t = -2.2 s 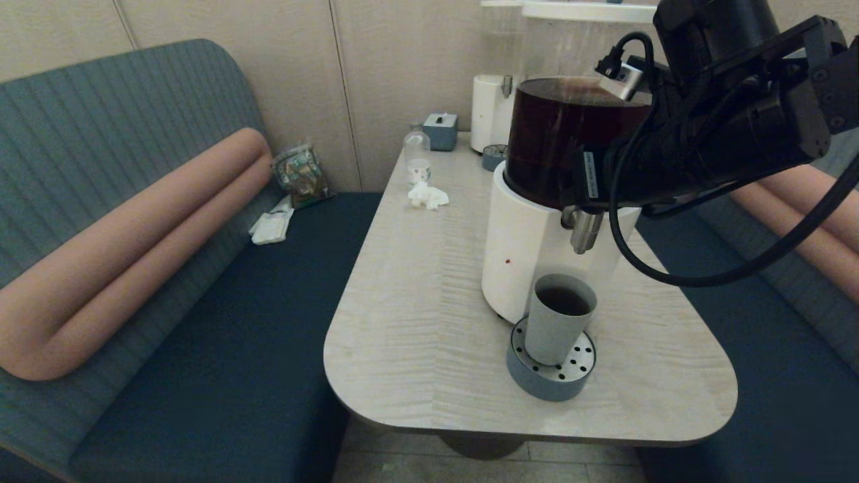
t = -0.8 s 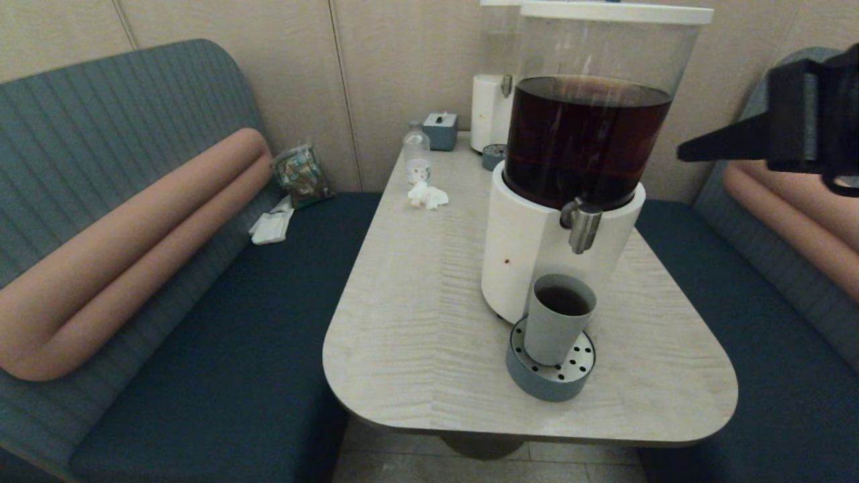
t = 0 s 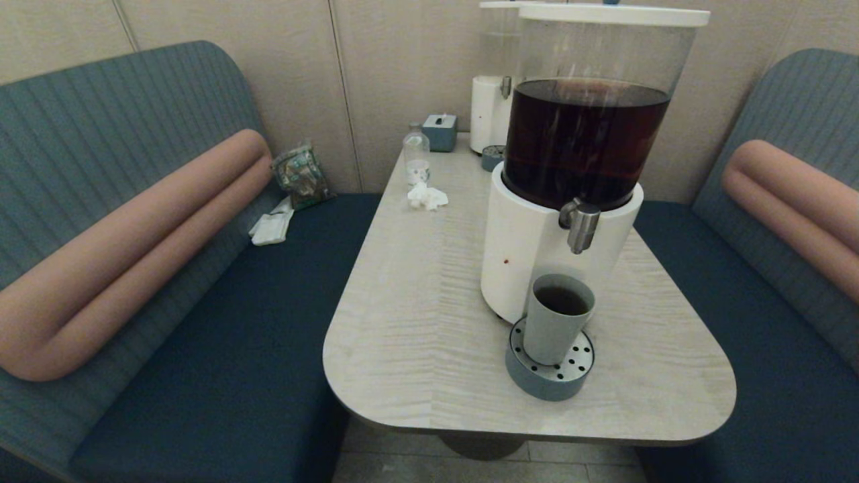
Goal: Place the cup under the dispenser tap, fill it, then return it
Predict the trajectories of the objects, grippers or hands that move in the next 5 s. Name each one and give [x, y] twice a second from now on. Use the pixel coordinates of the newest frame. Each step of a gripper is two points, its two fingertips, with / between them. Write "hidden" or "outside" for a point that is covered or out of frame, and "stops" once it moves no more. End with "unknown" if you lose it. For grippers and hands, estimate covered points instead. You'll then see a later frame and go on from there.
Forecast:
left gripper: outside outside outside outside outside outside outside outside [376, 229]/[400, 298] [418, 244]/[444, 310] [466, 260]/[496, 323]

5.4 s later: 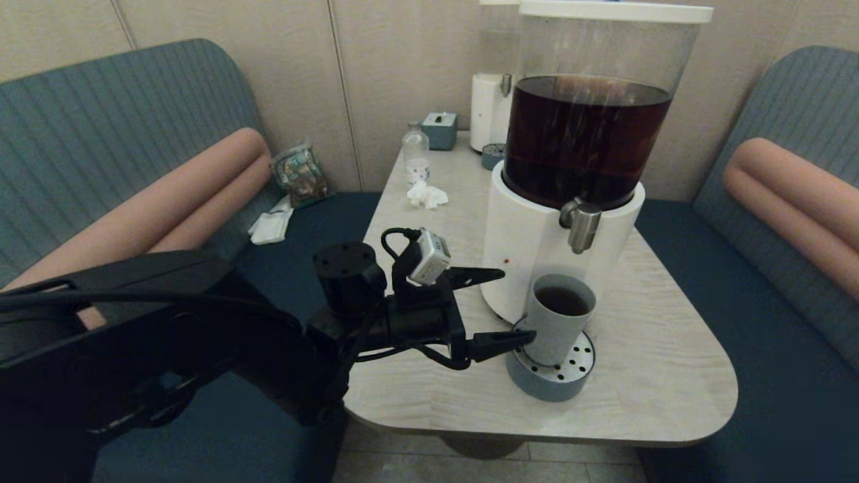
gray cup: [557, 319] [557, 319] [557, 319] [557, 319] [557, 319] [557, 319] [557, 319] [557, 319] [558, 320] [555, 323] [536, 319]
left gripper: [505, 274]/[537, 334] [522, 280]/[553, 341] [540, 286]/[570, 348] [552, 287]/[584, 347] [560, 286]/[593, 344] [565, 287]/[597, 343] [567, 291]/[596, 340] [569, 296]/[593, 336] [570, 298]/[593, 331] [566, 301]/[590, 333] [548, 295]/[572, 327]

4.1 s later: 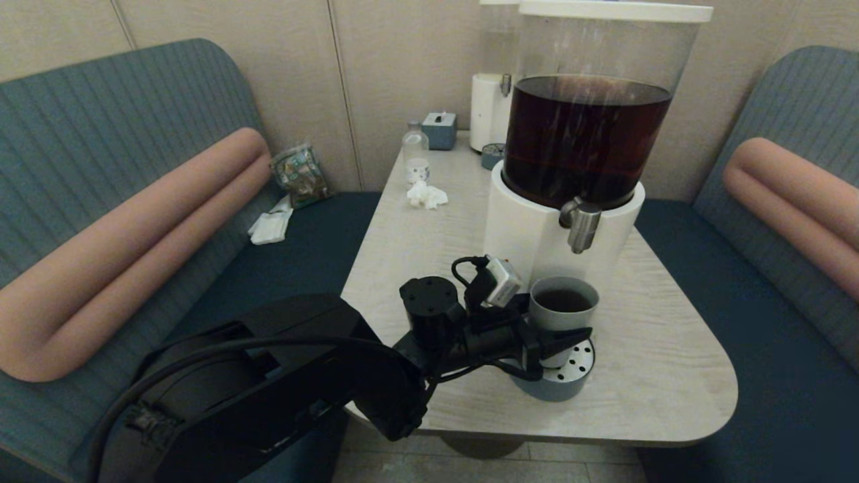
gray cup: [558, 321] [553, 324] [530, 316] [456, 282] [403, 255] [394, 256] [388, 264] stops
left gripper: [570, 298]/[593, 330] [564, 302]/[588, 334] [541, 292]/[566, 325] [463, 258]/[489, 284] [405, 235]/[433, 253] [393, 238]/[420, 253] [384, 248]/[412, 260] [383, 251]/[412, 264] [375, 264]/[412, 280] [368, 275]/[404, 294] [357, 274]/[395, 295]

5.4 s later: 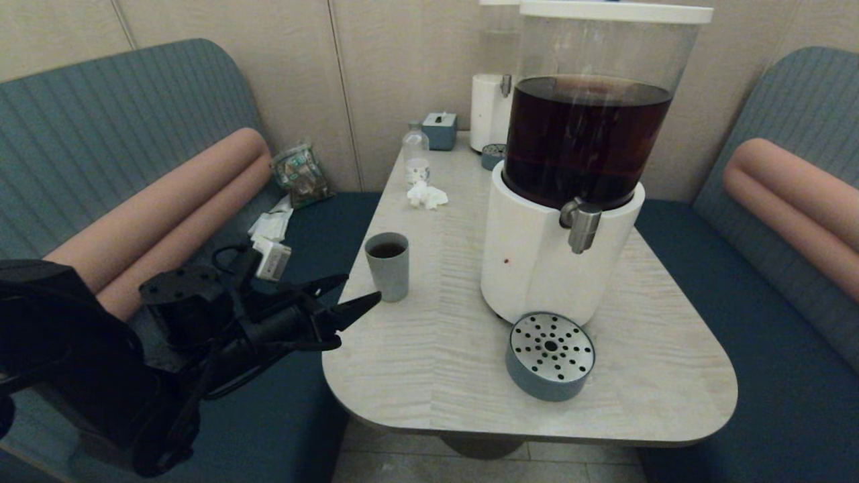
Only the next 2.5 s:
left gripper: [348, 276]/[381, 295] [282, 235]/[267, 315] [35, 229]/[34, 369] outside outside outside

